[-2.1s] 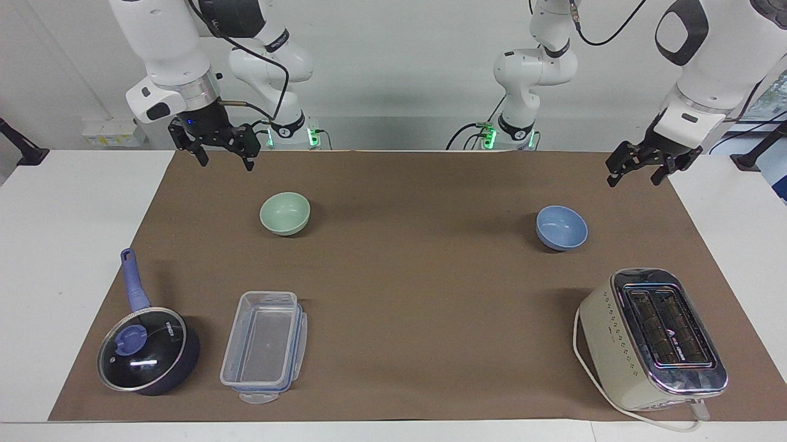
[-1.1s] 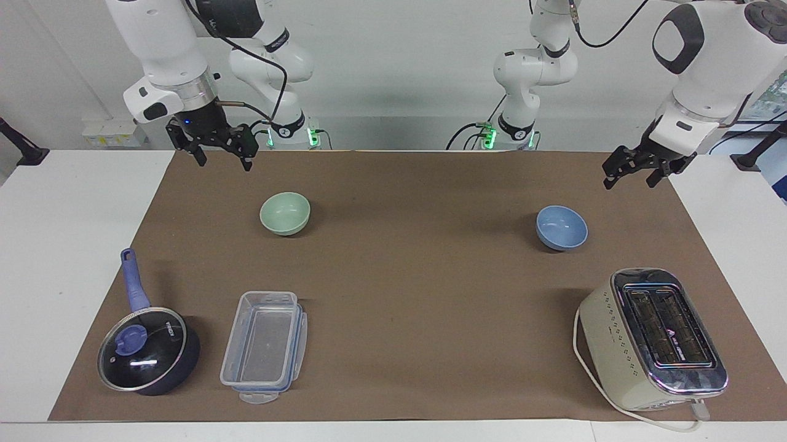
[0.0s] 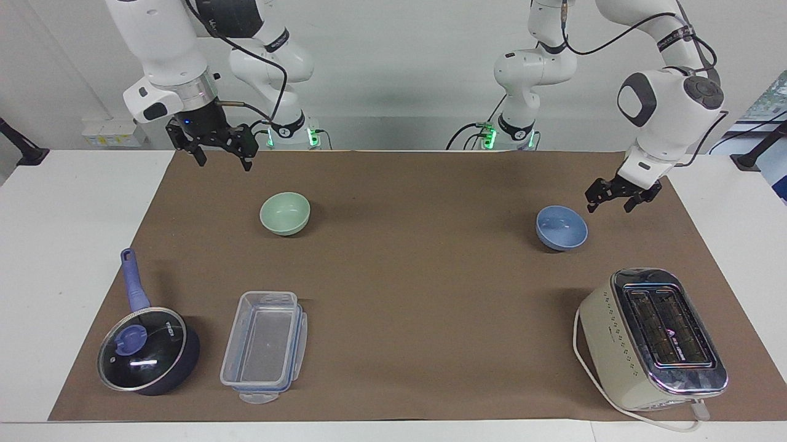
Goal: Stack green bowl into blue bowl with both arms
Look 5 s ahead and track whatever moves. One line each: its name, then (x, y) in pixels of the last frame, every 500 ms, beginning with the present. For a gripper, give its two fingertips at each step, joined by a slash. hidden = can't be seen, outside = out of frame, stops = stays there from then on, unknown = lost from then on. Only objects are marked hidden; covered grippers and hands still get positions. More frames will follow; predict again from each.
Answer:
blue bowl: (562, 227) (562, 227) (562, 227) (563, 225) (574, 221) (588, 205) (565, 200) (499, 196) (441, 201) (412, 212) (407, 215)
robot's left gripper: (594, 210)/(628, 209) (574, 221)/(606, 220) (569, 224)/(598, 223) (580, 227)/(585, 227) (596, 223)/(598, 223) (615, 203)/(617, 203) (589, 202)/(591, 202) (526, 199)/(528, 199) (456, 205)/(458, 205) (427, 216)/(429, 216) (423, 222)/(447, 220)

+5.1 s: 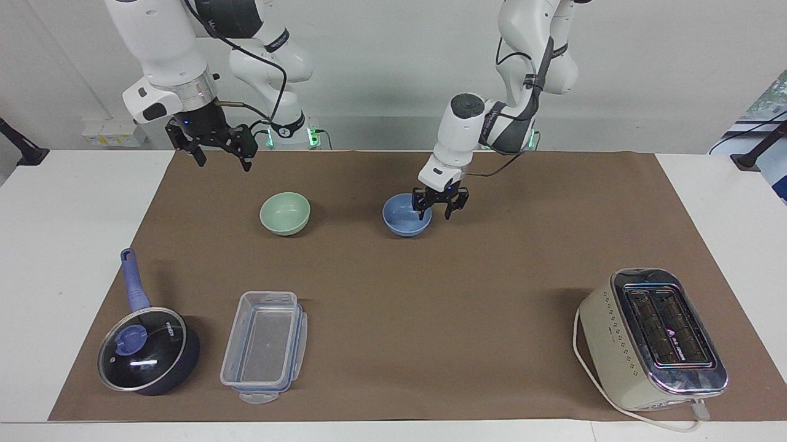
green bowl: (284, 214) (284, 214) (284, 214) (284, 214) (284, 214) (284, 214) (285, 214) (288, 215) (308, 213) (349, 207) (391, 201)
robot's left gripper: (430, 225)/(460, 222) (490, 234)/(523, 230) (558, 222)/(594, 220) (598, 208)/(636, 206) (622, 187)/(661, 184) (621, 187)/(660, 185) (621, 187)/(660, 184) (620, 186)/(660, 183) (627, 182)/(667, 179) stops
robot's right gripper: (204, 163)/(247, 167) (207, 174)/(248, 178) (217, 194)/(253, 198) (231, 208)/(264, 212) (239, 213)/(271, 215) (243, 213)/(273, 216) (253, 216)/(271, 217) (264, 217)/(266, 217) (301, 211)/(302, 211) (344, 202)/(346, 202) (374, 202)/(376, 202)

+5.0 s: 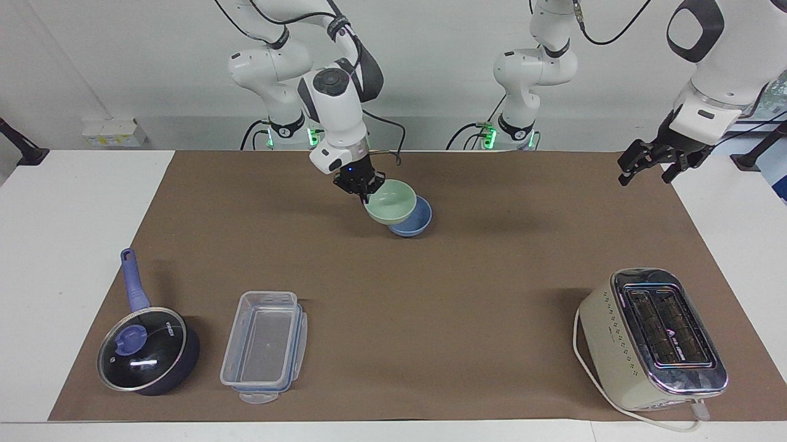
green bowl: (390, 201) (406, 203) (406, 205) stops
robot's right gripper: (374, 202)/(376, 202) (381, 202)/(382, 202) (380, 204)/(382, 204) (381, 209)/(383, 209) (374, 209)/(394, 208) (349, 197)/(382, 197) (269, 193)/(306, 196) (213, 159)/(255, 165) (191, 149)/(235, 155) stops

